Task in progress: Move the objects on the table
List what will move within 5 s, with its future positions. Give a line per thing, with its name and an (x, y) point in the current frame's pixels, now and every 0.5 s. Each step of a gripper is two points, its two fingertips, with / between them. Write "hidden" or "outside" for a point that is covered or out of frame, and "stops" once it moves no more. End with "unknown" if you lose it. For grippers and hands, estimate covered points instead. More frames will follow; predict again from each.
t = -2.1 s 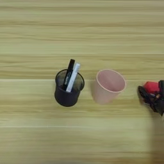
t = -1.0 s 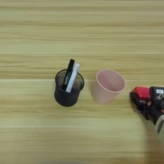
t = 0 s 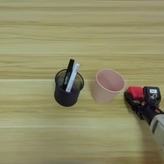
black robot gripper: (125, 92)/(139, 88) (118, 93)/(141, 88) (115, 94)/(143, 87) (116, 93)/(145, 87) (119, 91)/(148, 84) (123, 82)/(151, 78) (131, 69)/(160, 66) (124, 61)/(150, 58) (104, 58)/(128, 53) (83, 55)/(105, 48) (72, 57)/(92, 49)

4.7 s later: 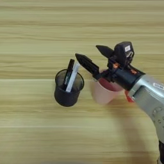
white marker with black cap: (72, 81) (72, 81) (72, 81) (72, 81) (72, 81) (72, 81) (72, 81) (72, 81) (73, 80) (74, 79) (76, 76)
pink plastic cup: (108, 86) (108, 86) (108, 86) (108, 86) (108, 86) (108, 86) (107, 86) (106, 85) (106, 84) (106, 84) (106, 83)
black robot gripper: (75, 54)/(96, 46) (70, 60)/(89, 52) (64, 66)/(83, 57) (64, 67)/(81, 59) (64, 69)/(80, 62) (64, 70)/(79, 63) (65, 69)/(79, 63) (67, 69)/(77, 64) (69, 69)/(76, 65) (70, 68)/(76, 65) (72, 65)/(79, 62)

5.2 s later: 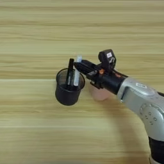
white marker with black cap: (77, 74) (84, 65) (107, 45) (120, 40) (117, 51) (111, 60) (106, 72) (105, 77) stops
black robot gripper: (74, 63)/(80, 60) (82, 50)/(90, 48) (109, 30)/(119, 29) (123, 25)/(133, 25) (118, 37)/(128, 36) (110, 47)/(119, 46) (105, 52)/(113, 51) (102, 54)/(112, 51) (98, 54)/(114, 50) (94, 52)/(114, 47) (85, 51)/(105, 46)

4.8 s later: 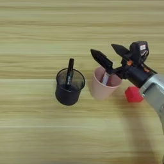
white marker with black cap: (106, 77) hidden hidden (106, 77) (106, 77) (106, 77) (106, 77) (106, 77) (106, 77) (108, 76) (110, 76)
black marker: (69, 76) (69, 76) (69, 76) (69, 76) (69, 76) (69, 76) (69, 76) (69, 76) (69, 76) (67, 75) (66, 75)
pink plastic cup: (106, 83) (106, 83) (106, 83) (106, 83) (106, 83) (106, 83) (106, 83) (106, 83) (106, 83) (109, 82) (110, 81)
black robot gripper: (91, 49)/(111, 45) (76, 53)/(96, 47) (66, 57)/(86, 50) (61, 59)/(81, 52) (56, 64)/(75, 57) (56, 65)/(74, 58) (56, 66)/(73, 59) (57, 66)/(73, 60) (60, 65)/(72, 61) (65, 64)/(70, 62) (66, 63)/(70, 61)

